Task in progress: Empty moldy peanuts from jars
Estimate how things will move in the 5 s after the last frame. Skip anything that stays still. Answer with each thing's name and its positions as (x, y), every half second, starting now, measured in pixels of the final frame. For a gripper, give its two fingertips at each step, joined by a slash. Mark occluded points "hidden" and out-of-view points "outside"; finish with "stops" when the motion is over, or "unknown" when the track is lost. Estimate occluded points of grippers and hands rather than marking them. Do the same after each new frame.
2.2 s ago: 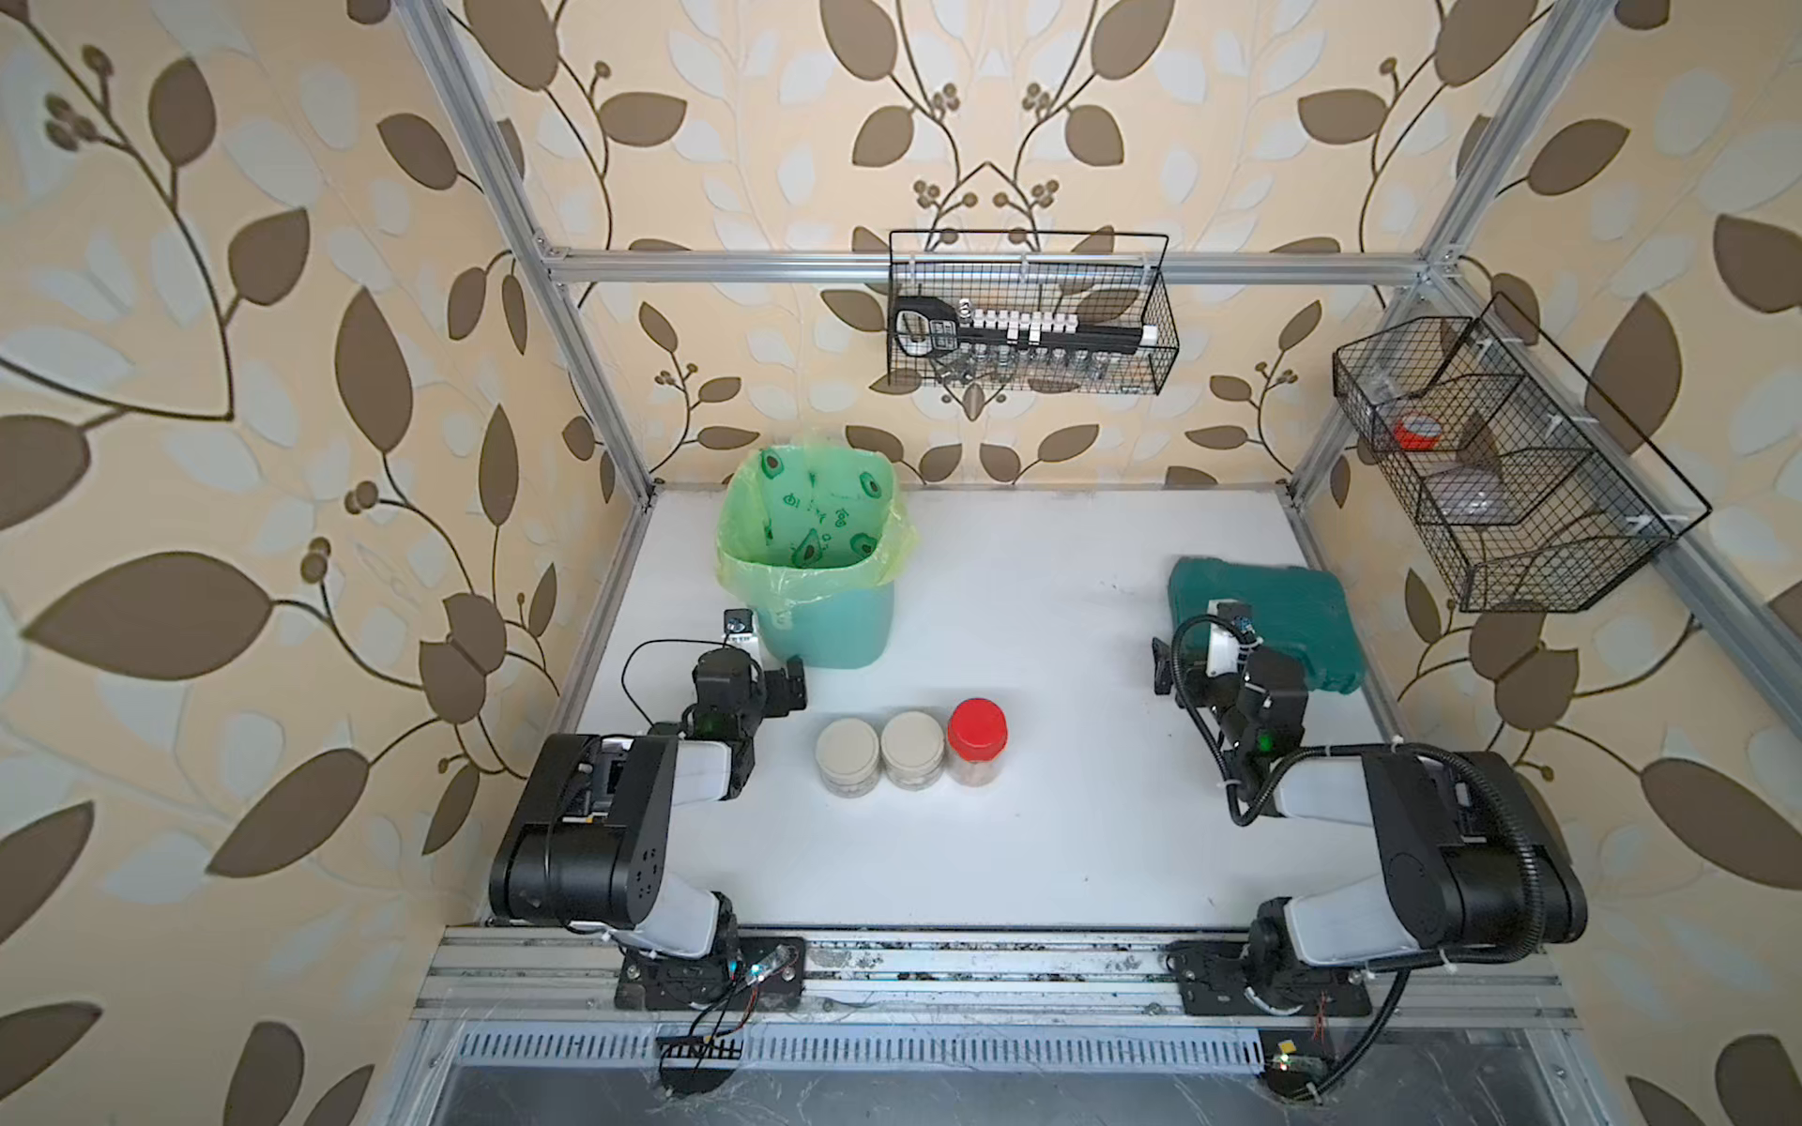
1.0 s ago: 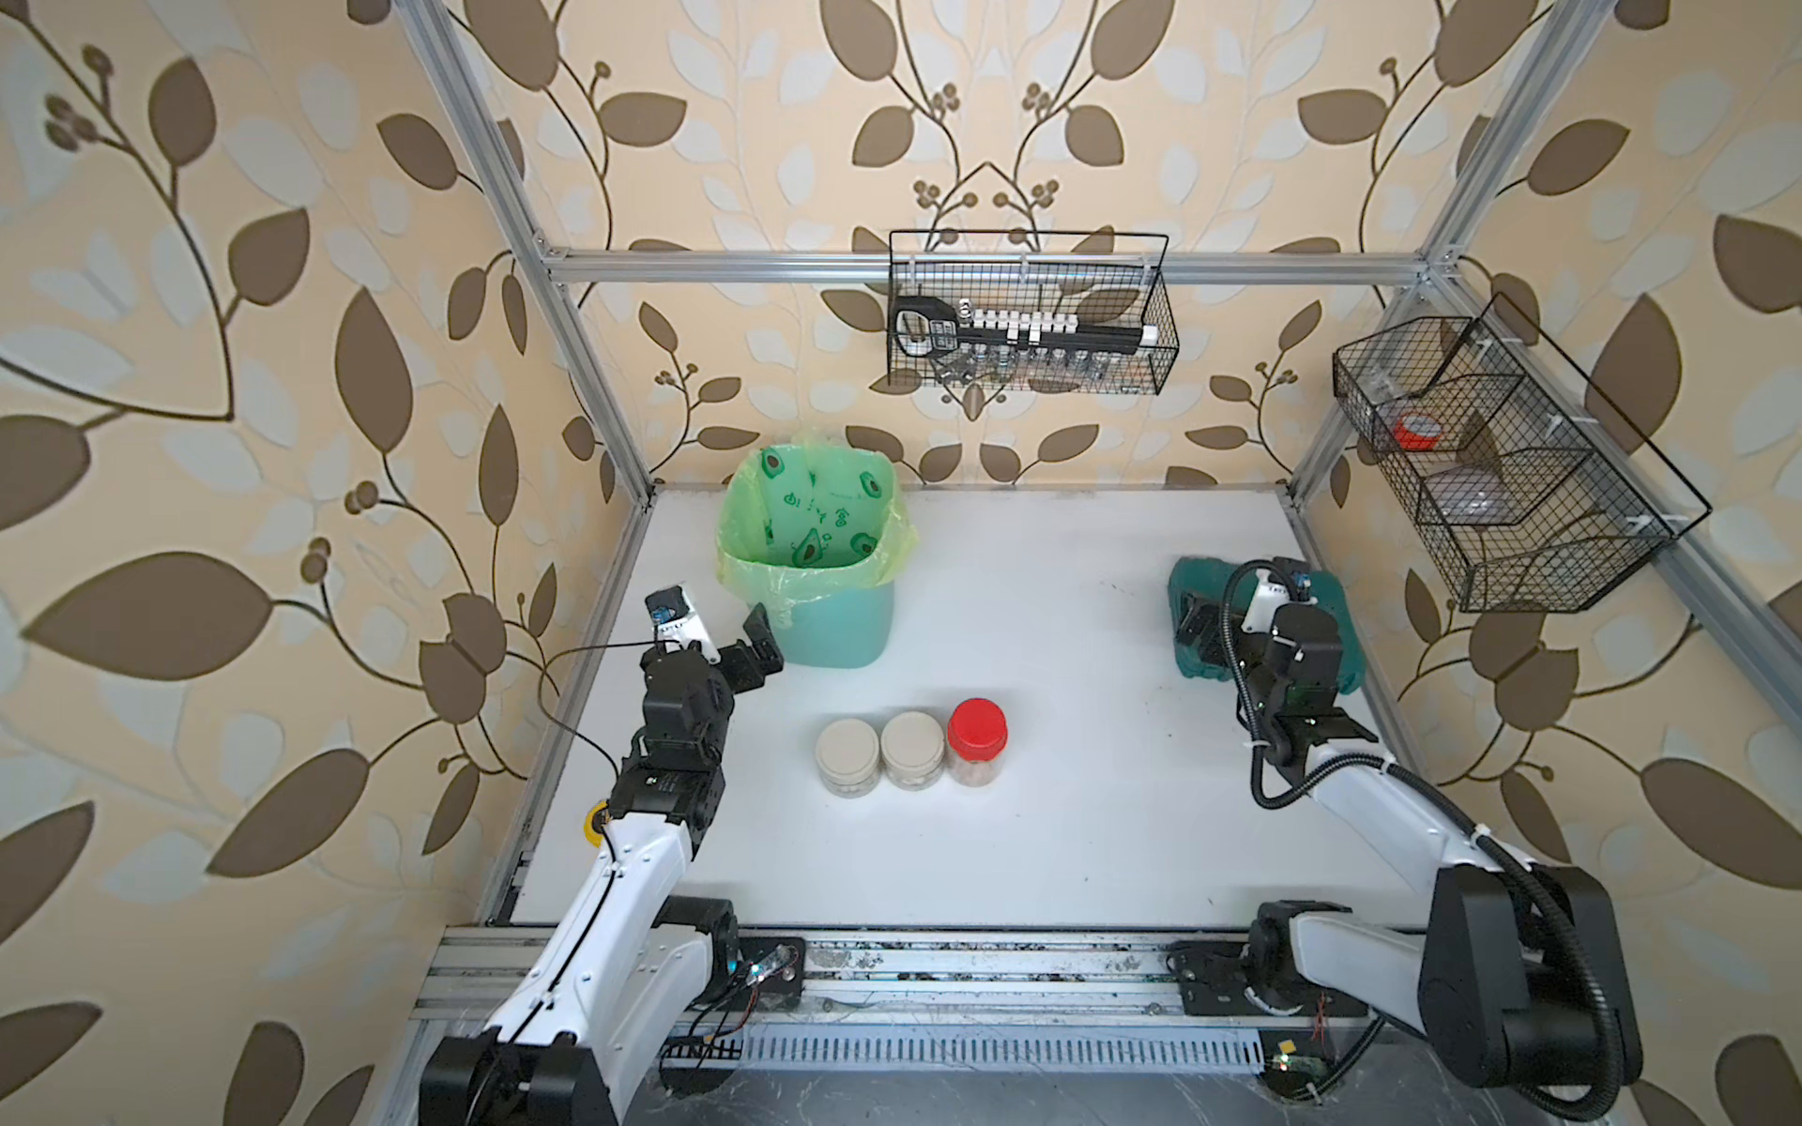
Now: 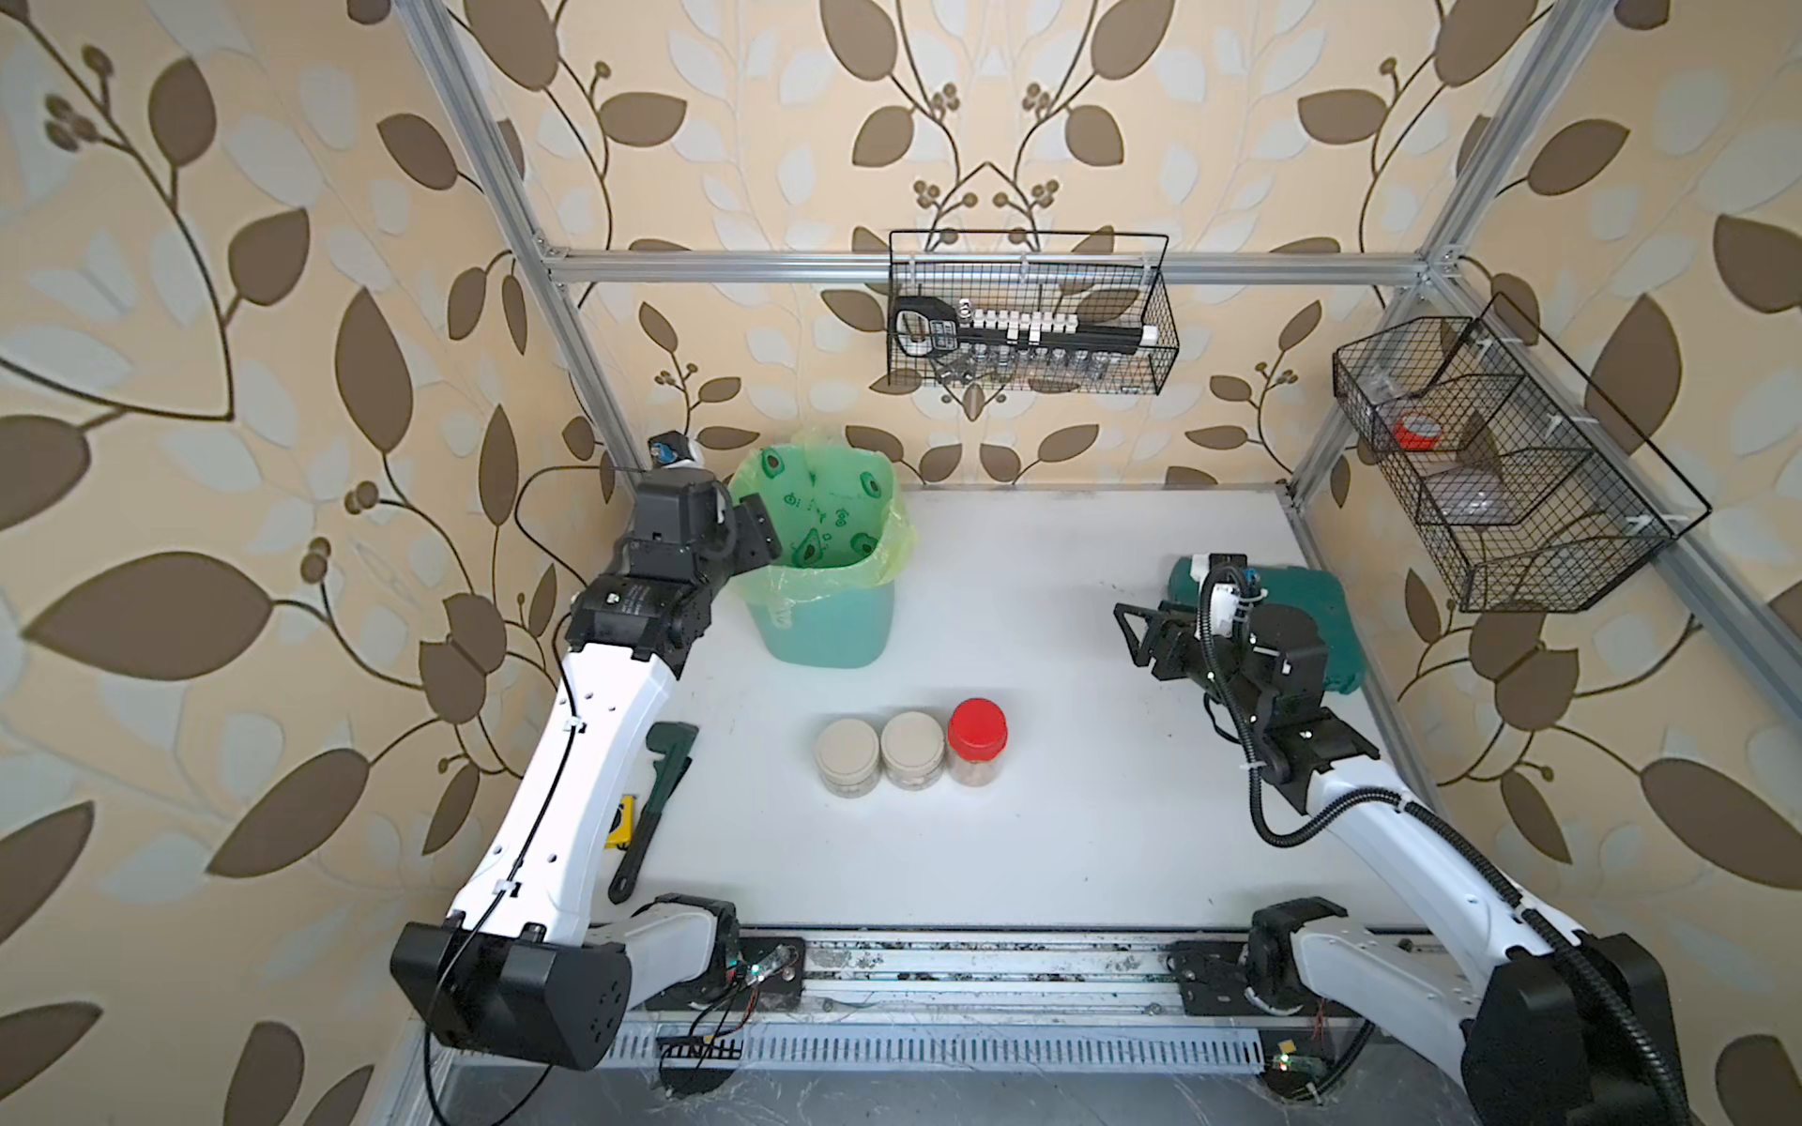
green bin with plastic liner: (816, 555) (816, 555) (828, 553) (862, 548) (918, 560) (960, 563) (997, 567) (1018, 564) stops
robot's left gripper: (703, 530)/(762, 511) (702, 536)/(747, 518) (731, 544)/(759, 532) (780, 540)/(810, 530) (835, 562)/(888, 547) (888, 569)/(942, 555) (918, 567)/(973, 554) (938, 562)/(1000, 551) (939, 534)/(1004, 526) (882, 551)/(953, 552) (833, 674)/(899, 679)
robot's right gripper: (1118, 608)/(1160, 606) (1102, 613)/(1143, 608) (1104, 613)/(1145, 608) (1105, 612)/(1147, 608) (1089, 616)/(1133, 608) (1060, 625)/(1101, 609) (1049, 635)/(1091, 621) (1053, 624)/(1099, 615) (1060, 616)/(1107, 610) (1079, 615)/(1127, 609) (1069, 725)/(1111, 708)

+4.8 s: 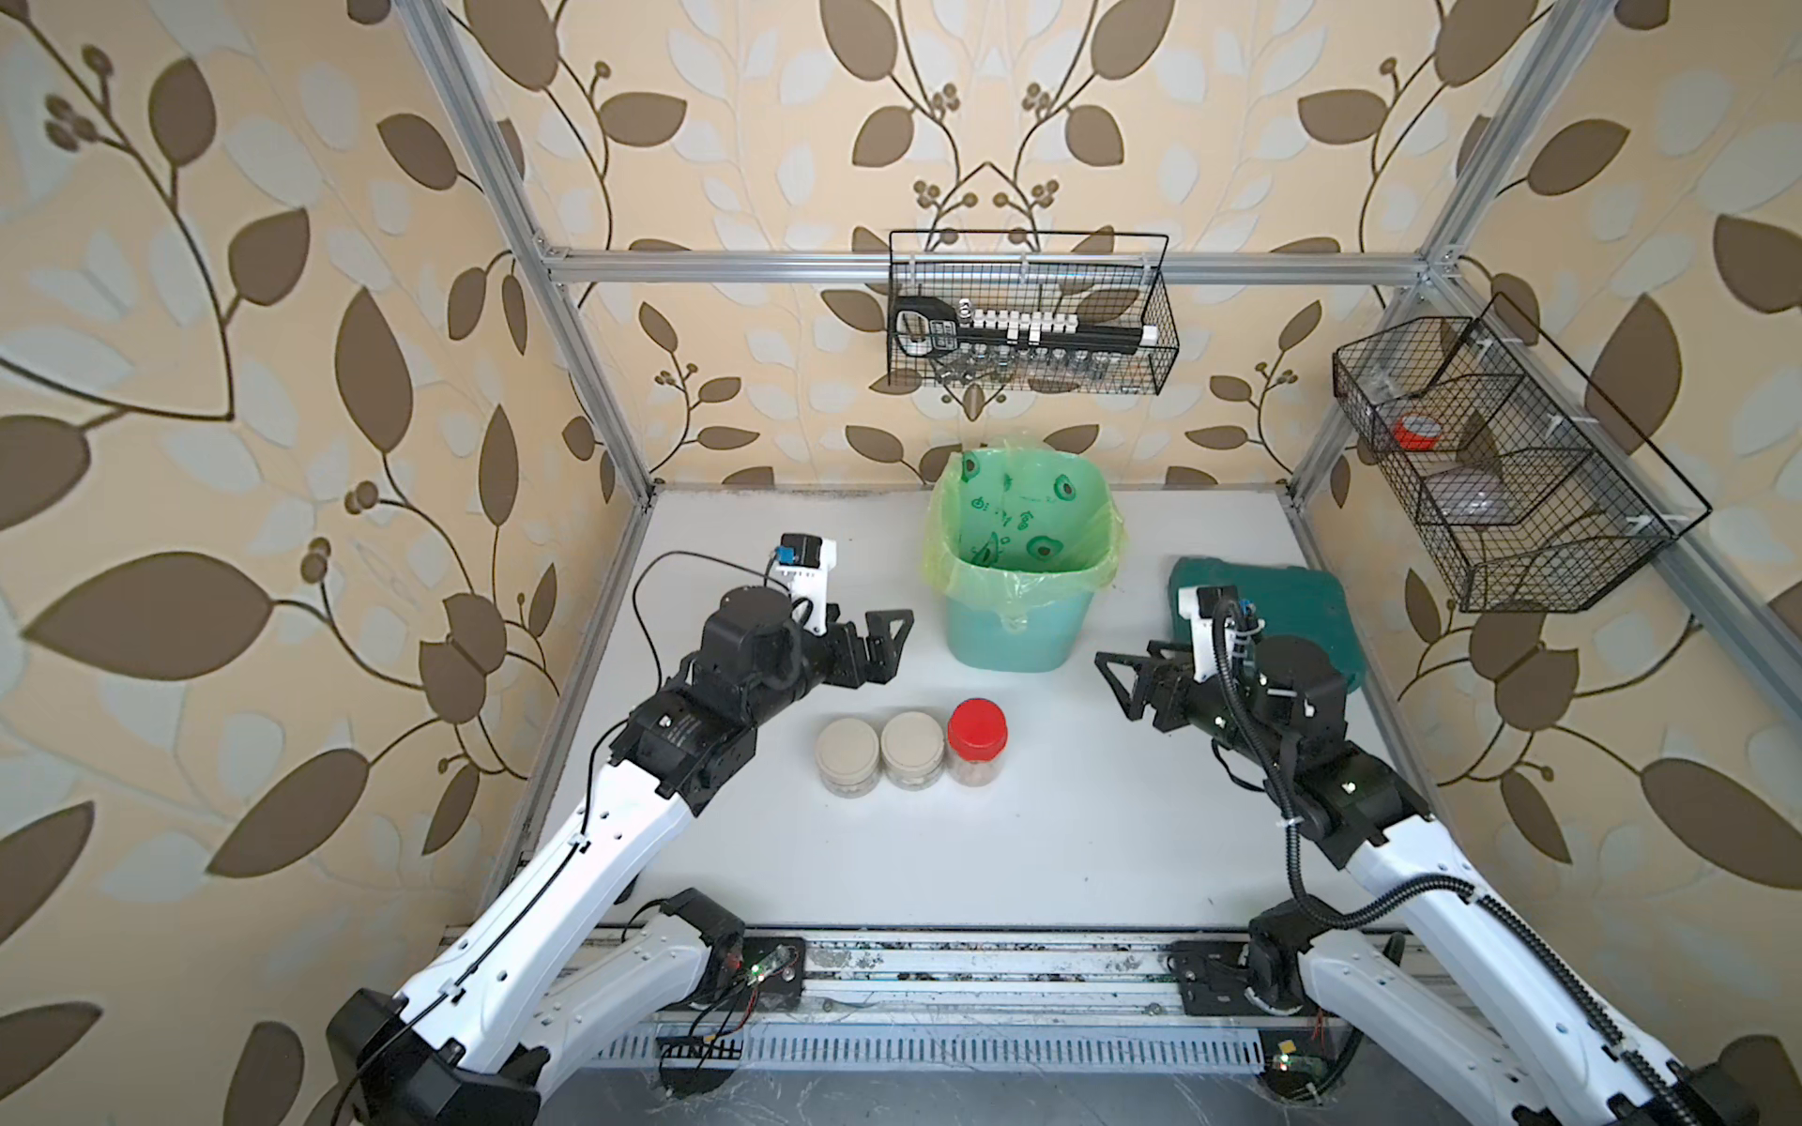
red-lidded peanut jar: (977, 740) (977, 740) (977, 740) (983, 738) (1010, 728) (1020, 722) (1031, 713) (1053, 693) (1042, 695) (1005, 729) (1000, 723)
robot's left gripper: (842, 610)/(912, 617) (812, 684)/(878, 689) (808, 682)/(874, 687) (810, 683)/(876, 690) (816, 681)/(881, 689) (823, 680)/(887, 690) (833, 682)/(895, 695) (888, 696)/(939, 728) (956, 720)/(1003, 780) (977, 724)/(1024, 791) (991, 730)/(1022, 779)
robot's right gripper: (1097, 658)/(1146, 648) (1001, 790)/(1051, 751) (954, 761)/(1019, 726) (947, 737)/(1013, 712) (994, 726)/(1059, 711) (990, 729)/(1053, 714) (1003, 721)/(1052, 711) (1040, 677)/(1085, 665) (1027, 702)/(1059, 679) (997, 745)/(1019, 712) (988, 742)/(1008, 709)

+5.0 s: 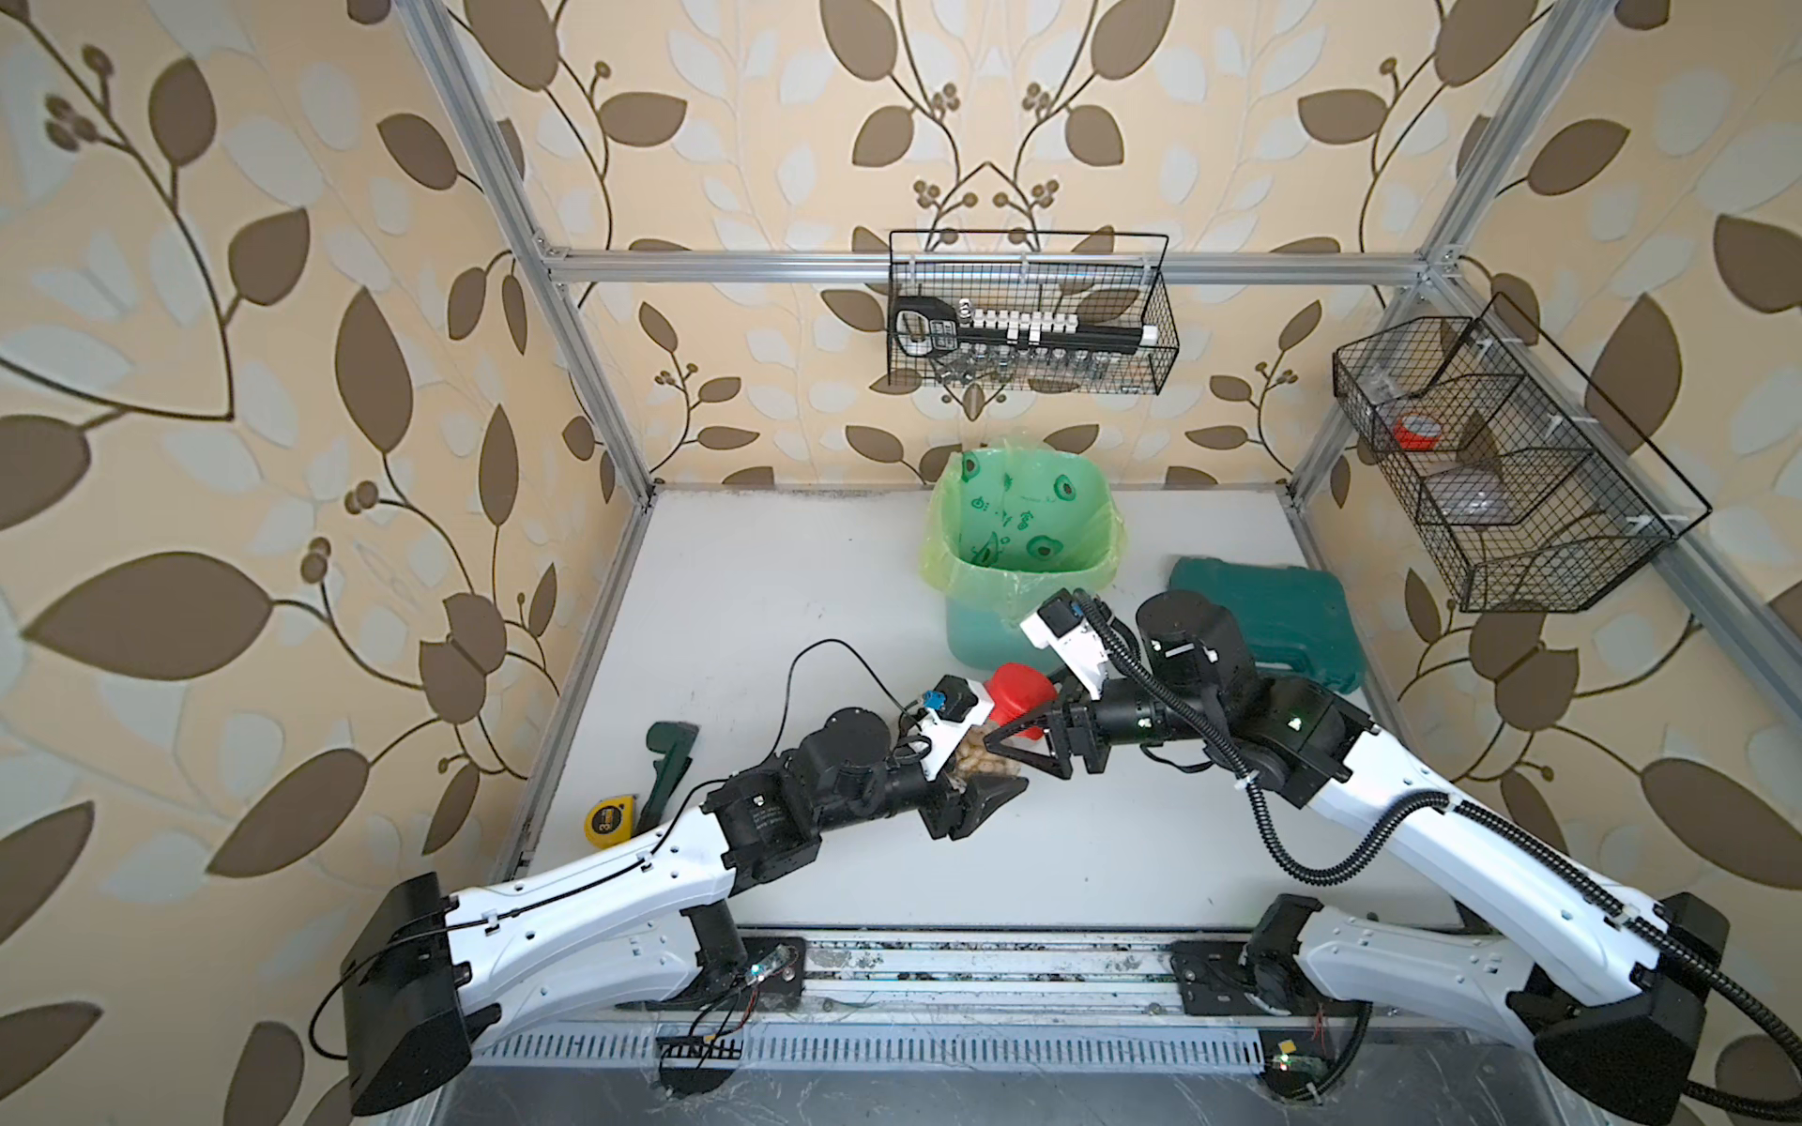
robot's right gripper: (988, 742)/(1008, 709) (994, 747)/(1022, 698) (1031, 716)/(1051, 667) (984, 711)/(1010, 668) (987, 696)/(1008, 662) (999, 708)/(1018, 671) (1006, 701)/(1022, 664) (1000, 698)/(1015, 662) (993, 711)/(1008, 675) (1006, 706)/(1020, 669) (1007, 712)/(1028, 659)

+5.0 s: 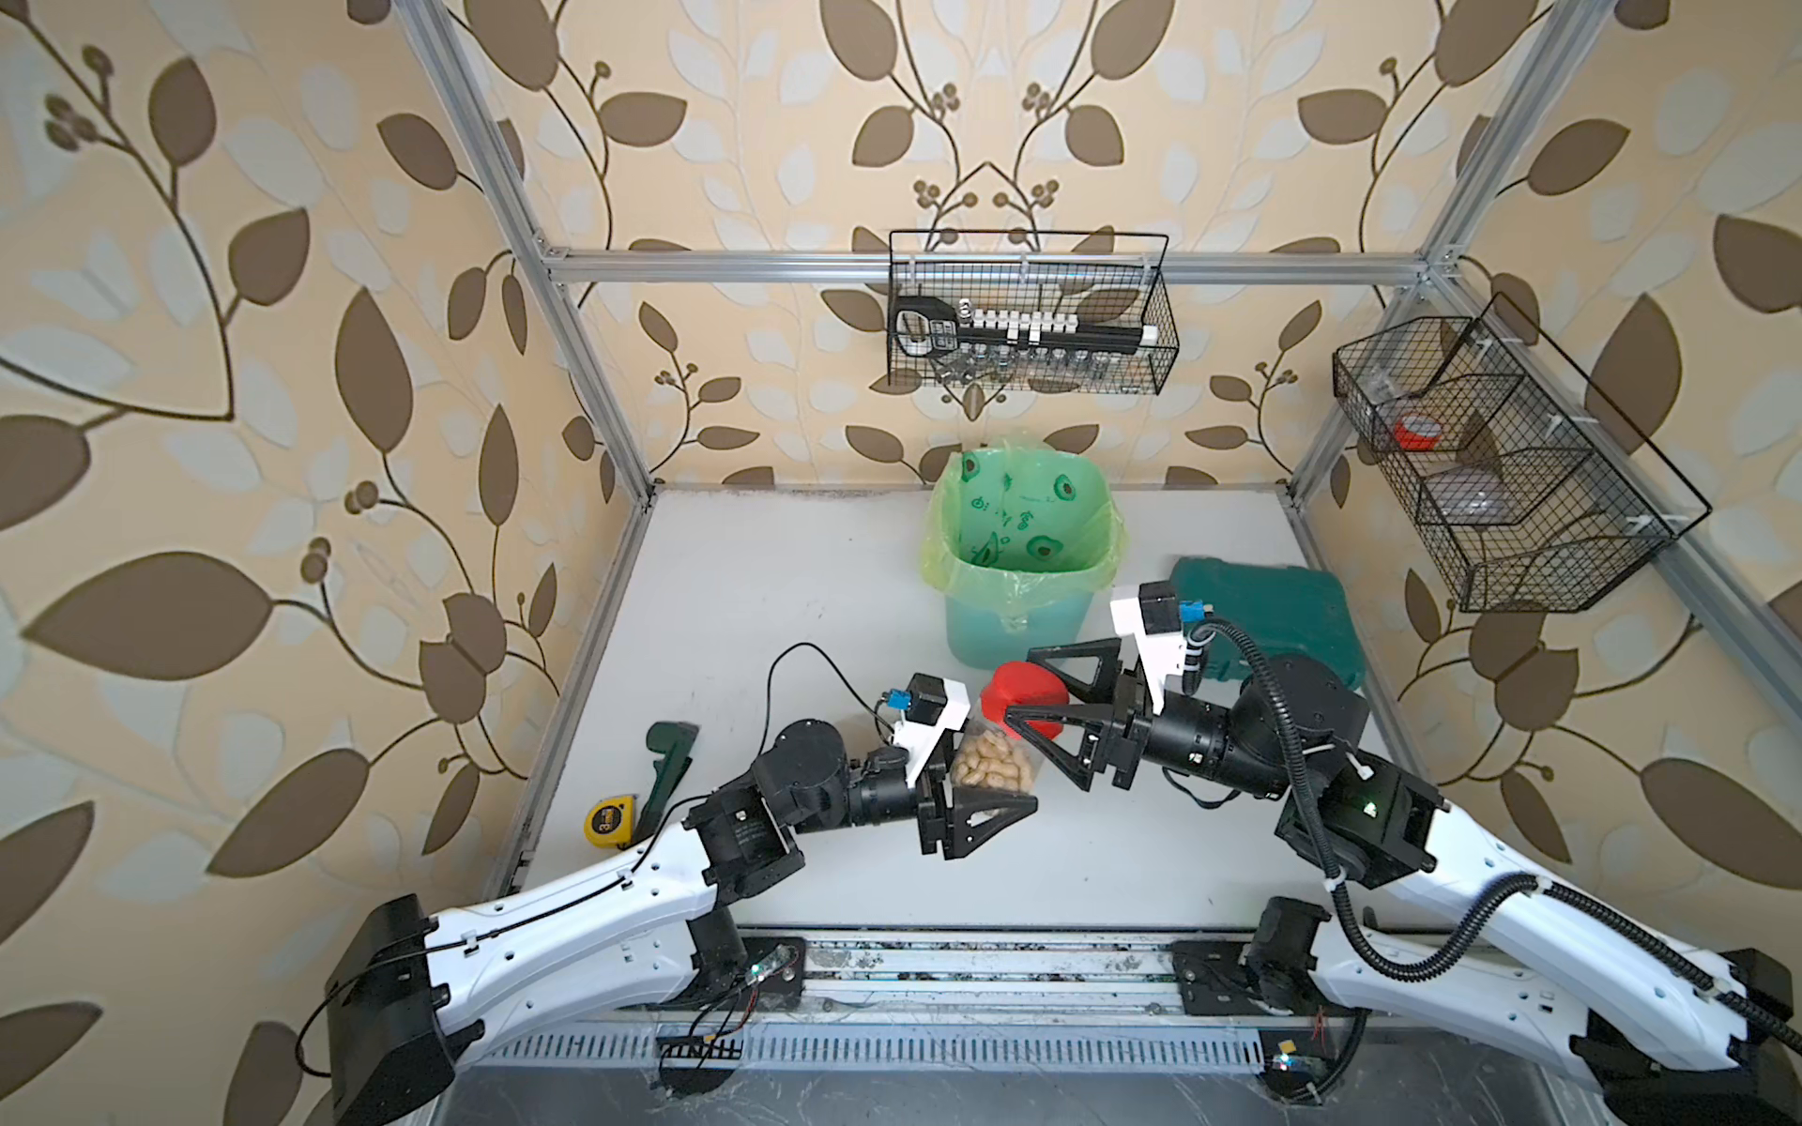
red-lidded peanut jar: (1005, 732) (1002, 732) (1003, 732) (1005, 732) (994, 723) (980, 712) stops
robot's left gripper: (1014, 740)/(1033, 799) (1013, 741)/(1031, 799) (1012, 740)/(1030, 801) (1016, 746)/(1033, 806) (1001, 738)/(1027, 790) (980, 713)/(1014, 763) (981, 706)/(1017, 755) (981, 704)/(1018, 753) (979, 700)/(1017, 748) (982, 709)/(1017, 760) (995, 720)/(1023, 770)
robot's right gripper: (1007, 712)/(1028, 659) (997, 697)/(1015, 660) (990, 701)/(1006, 660) (1004, 715)/(1011, 660) (961, 689)/(1001, 648) (973, 664)/(1026, 637) (967, 656)/(1026, 633) (968, 636)/(1017, 621) (960, 653)/(999, 638) (967, 662)/(1002, 644) (975, 671)/(998, 649)

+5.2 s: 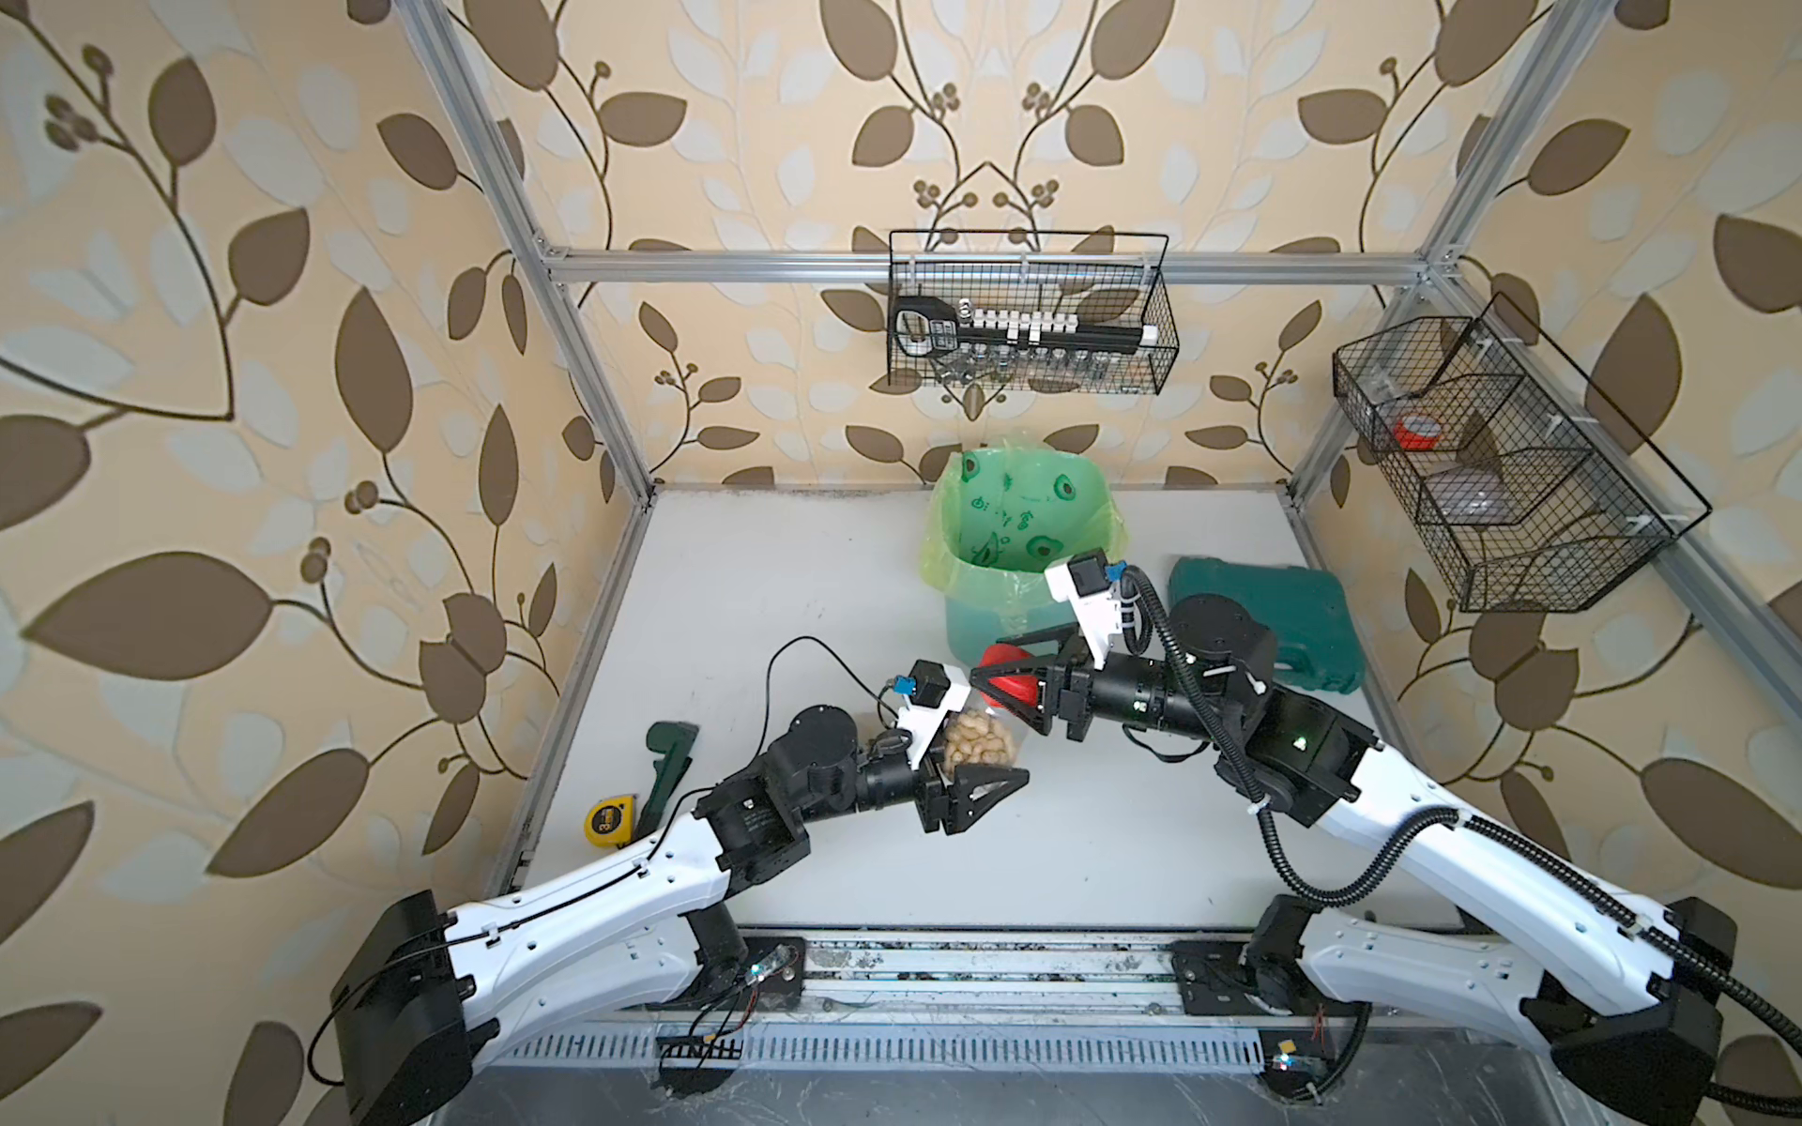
red-lidded peanut jar: (988, 709) (989, 713) (983, 707) (979, 701) (975, 696) (978, 695) (987, 694) (1005, 691) (1013, 693) (997, 667) (992, 662)
robot's left gripper: (999, 723)/(1025, 772) (1011, 732)/(1024, 783) (1004, 719)/(1019, 770) (997, 709)/(1016, 757) (995, 709)/(1016, 756) (993, 709)/(1015, 756) (1000, 707)/(1022, 753) (1032, 709)/(1040, 759) (1039, 713)/(1043, 765) (1010, 681)/(1034, 727) (991, 659)/(1025, 702)
robot's right gripper: (973, 677)/(994, 651) (976, 698)/(984, 658) (976, 700)/(996, 648) (951, 661)/(982, 630) (947, 657)/(983, 627) (952, 651)/(984, 627) (975, 649)/(997, 627) (996, 662)/(1000, 625) (1010, 671)/(1019, 624) (983, 626)/(1016, 601) (967, 593)/(1010, 578)

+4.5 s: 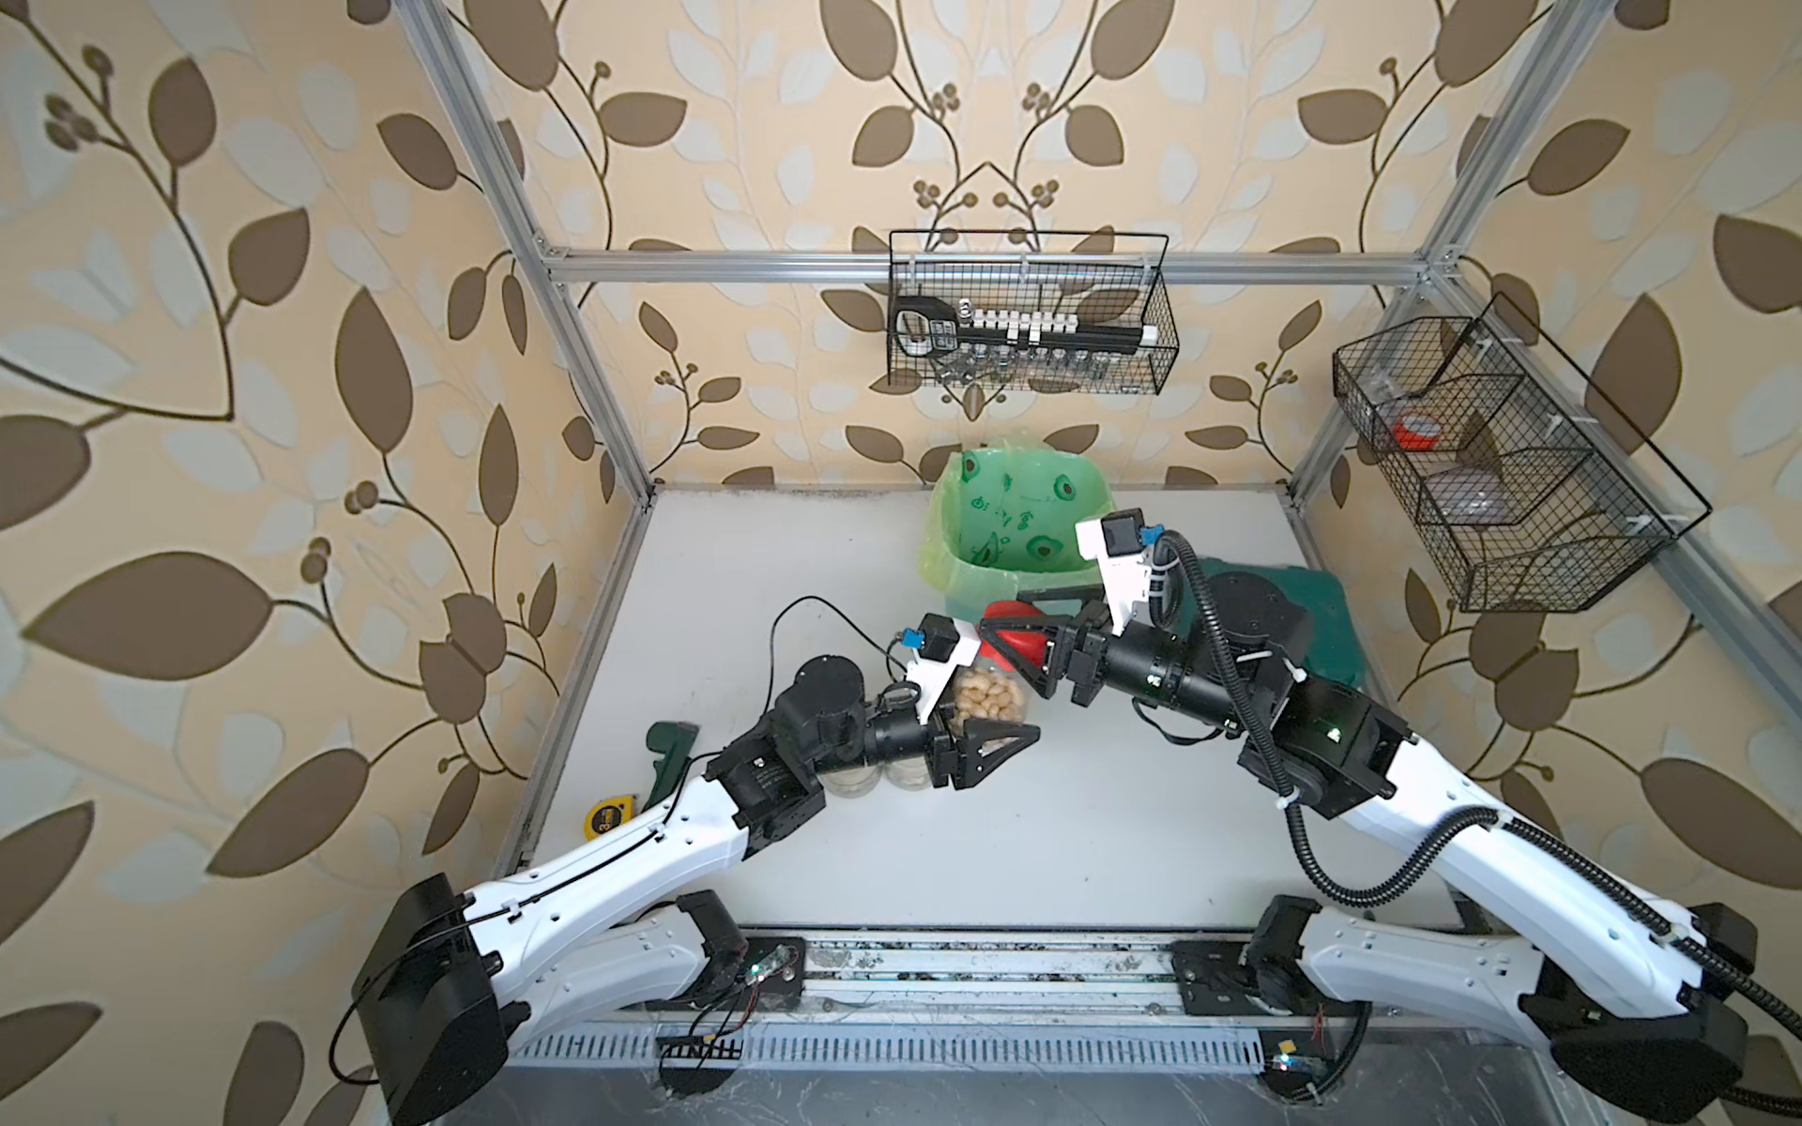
red-lidded peanut jar: (997, 667) (992, 662) (987, 657) (985, 653) (996, 654) (1007, 655) (1011, 653) (1003, 647) (992, 641) (979, 634) (971, 631)
robot's left gripper: (1010, 681)/(1034, 727) (991, 659)/(1025, 702) (990, 658)/(1025, 700) (988, 667)/(1022, 708) (985, 671)/(1019, 712) (1004, 668)/(1027, 711) (1041, 690)/(1043, 734) (1038, 690)/(1035, 736) (1001, 647)/(1020, 689) stops
robot's right gripper: (983, 626)/(1016, 601) (967, 593)/(1010, 578) (970, 599)/(1015, 584) (968, 605)/(1012, 590) (968, 608)/(1001, 596) (1005, 615)/(1021, 600) (1019, 636)/(1023, 604) (1028, 651)/(1039, 605) (994, 645)/(1035, 602) (1001, 622)/(1040, 593) (994, 618)/(1035, 582)

